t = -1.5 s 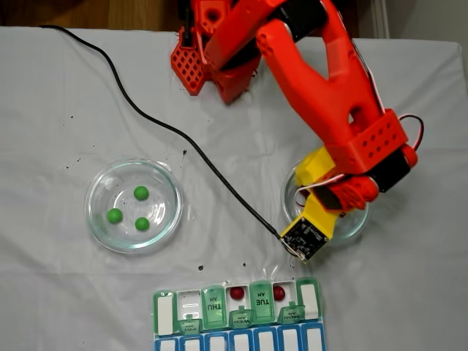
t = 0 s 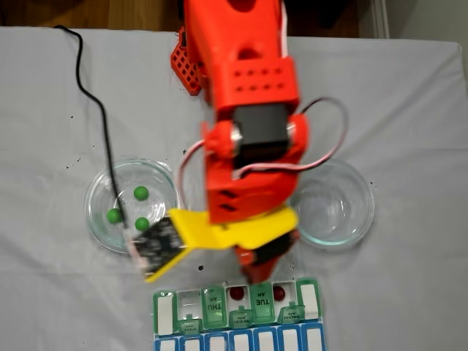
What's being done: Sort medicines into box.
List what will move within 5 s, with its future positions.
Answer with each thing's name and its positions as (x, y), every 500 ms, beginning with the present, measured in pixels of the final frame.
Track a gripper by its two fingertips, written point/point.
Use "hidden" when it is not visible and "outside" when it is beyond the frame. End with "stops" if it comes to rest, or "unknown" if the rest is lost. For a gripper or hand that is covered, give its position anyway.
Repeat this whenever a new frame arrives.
gripper: (243, 268)/(248, 276) (185, 279)/(188, 287) (185, 288)/(188, 296) (184, 299)/(187, 306) (183, 305)/(186, 313) (185, 305)/(196, 326) (184, 288)/(188, 295) (161, 257)/(161, 257) (144, 196)/(144, 196) (131, 174)/(140, 179) (128, 191)/(140, 199)

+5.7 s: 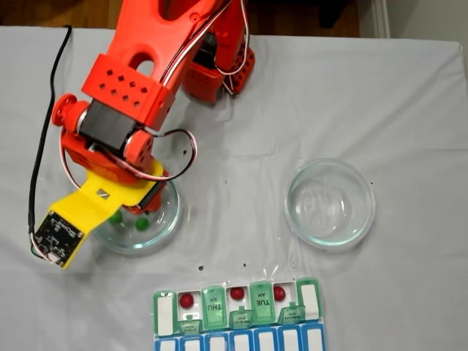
gripper: (133, 197)/(149, 209) (137, 187)/(154, 198) (134, 186)/(151, 197) (136, 185)/(153, 195) (135, 185)/(151, 195) (132, 185)/(149, 194) (134, 186)/(149, 194) (135, 185)/(142, 188) (153, 206)/(160, 211) (222, 266)/(228, 273) (272, 285)/(278, 293)

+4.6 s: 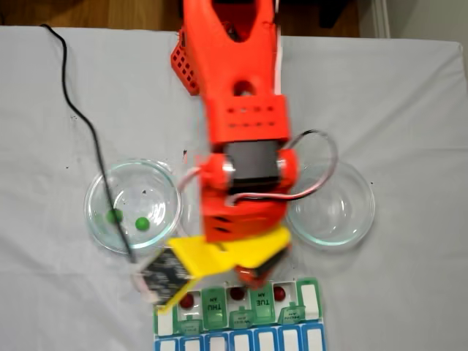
gripper: (244, 276)/(251, 283) (273, 277)/(279, 284) (274, 275)/(280, 282) (280, 290)/(286, 297) (279, 292)/(290, 306) (280, 294)/(297, 316) (277, 295)/(294, 315) (275, 288)/(285, 300) (228, 230)/(228, 230) (141, 219)/(141, 219) (143, 212)/(143, 212)

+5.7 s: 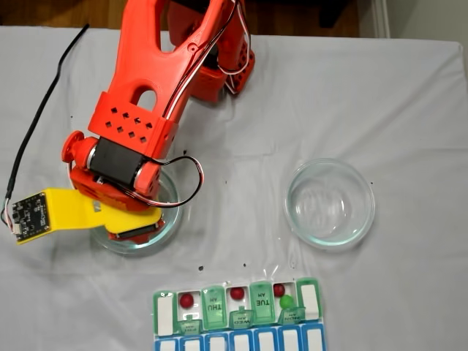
gripper: (140, 219)/(143, 236) (143, 215)/(148, 237) (146, 210)/(152, 233) (144, 216)/(149, 237) (147, 217)/(152, 237) (148, 221)/(153, 242) (152, 219)/(157, 236) (152, 219)/(155, 228) (152, 220)/(154, 228) (154, 214)/(156, 222) (137, 237)/(138, 245)

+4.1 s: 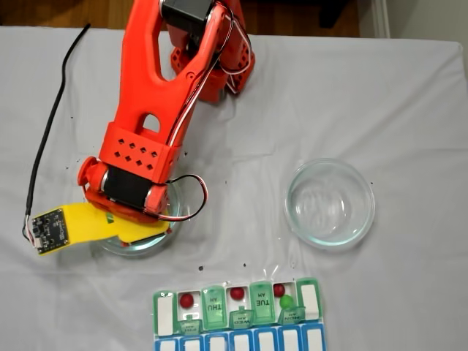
green pill: hidden hidden hidden (230, 274) (234, 292) (237, 307) stops
gripper: (151, 222)/(153, 230) (150, 218)/(152, 226) (150, 244)/(151, 252) (234, 276)/(237, 283) (236, 303)/(239, 310) (236, 305)/(245, 326) (214, 300)/(215, 302) (153, 218)/(153, 218) (126, 211)/(131, 219) (119, 217)/(130, 231) (127, 206)/(135, 218)

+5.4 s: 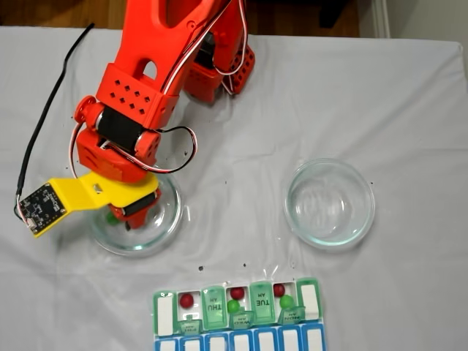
green pill: (114, 217) hidden hidden (118, 227) (132, 232) (145, 237) (154, 241) hidden hidden hidden (194, 311)
gripper: (123, 213)/(131, 225) (113, 225)/(120, 235) (112, 226)/(120, 235) (119, 221)/(128, 230) (120, 224)/(125, 230) (145, 227)/(150, 233) (169, 272)/(172, 280) (187, 311)/(189, 320) (191, 317)/(197, 336) (190, 308)/(197, 330) (203, 329)/(203, 329)

